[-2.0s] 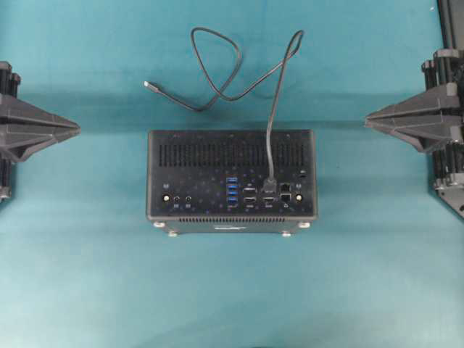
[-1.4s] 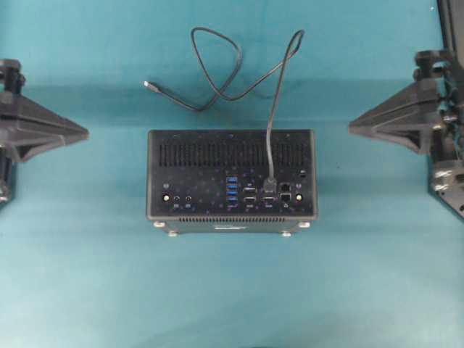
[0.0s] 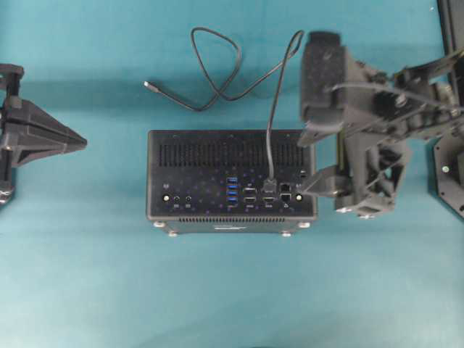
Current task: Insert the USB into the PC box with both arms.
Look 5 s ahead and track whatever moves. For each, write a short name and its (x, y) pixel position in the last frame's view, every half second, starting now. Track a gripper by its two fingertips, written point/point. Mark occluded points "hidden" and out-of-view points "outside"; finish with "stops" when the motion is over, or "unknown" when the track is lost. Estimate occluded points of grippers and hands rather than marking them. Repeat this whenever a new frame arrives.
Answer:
black USB cable: (236, 98) (236, 98) (236, 98) (236, 98) (236, 98) (236, 98) (236, 96) (235, 91) (230, 88) (227, 87) (225, 89)
robot's left gripper: (91, 142)/(90, 144) (89, 146)/(89, 148) (85, 146)/(84, 149) (84, 147)/(84, 150) (85, 147)/(85, 150) (85, 147)/(85, 150) (84, 147)/(84, 150) (82, 147)/(82, 149) (79, 146)/(79, 148) (77, 146)/(76, 148) (76, 147)/(75, 149)
robot's right gripper: (305, 194)/(305, 141) (281, 196)/(282, 145) (276, 196)/(278, 150) (272, 196)/(274, 151) (273, 193)/(274, 161) (270, 195)/(271, 166) (272, 186)/(272, 178) (267, 176)/(267, 170) (245, 160)/(245, 153) (237, 163)/(237, 156) (231, 164)/(232, 158)

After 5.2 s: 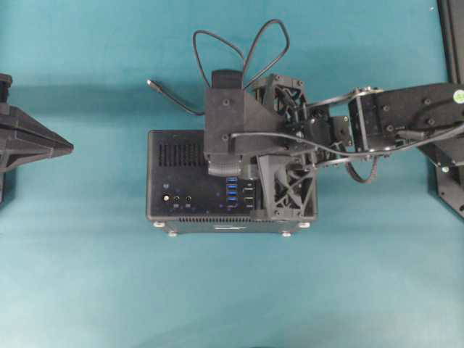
robot's right gripper: (234, 166)/(234, 160) (231, 170)/(231, 164) (235, 173)/(235, 166) (236, 173)/(236, 167) (237, 178)/(237, 171) (236, 182)/(237, 175) (233, 178)/(233, 172) (234, 182)/(234, 176) (234, 184)/(234, 178) (234, 186)/(234, 179) (239, 183)/(239, 176)

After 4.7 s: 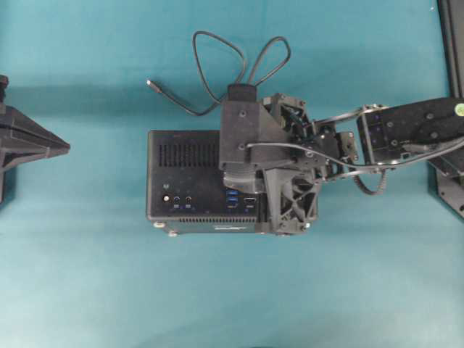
robot's left gripper: (71, 147)/(71, 149) (70, 146)/(70, 149) (70, 147)/(70, 149) (69, 147)/(68, 150) (66, 147)/(66, 149) (65, 146)/(65, 149) (64, 146)/(64, 149) stops
robot's right gripper: (235, 186)/(235, 179) (237, 186)/(237, 180) (236, 181)/(236, 174) (237, 190)/(237, 184) (237, 196)/(238, 170) (241, 186)/(243, 153) (234, 184)/(235, 155) (235, 175)/(235, 169) (232, 185)/(233, 179) (231, 182)/(231, 176) (233, 188)/(233, 182)

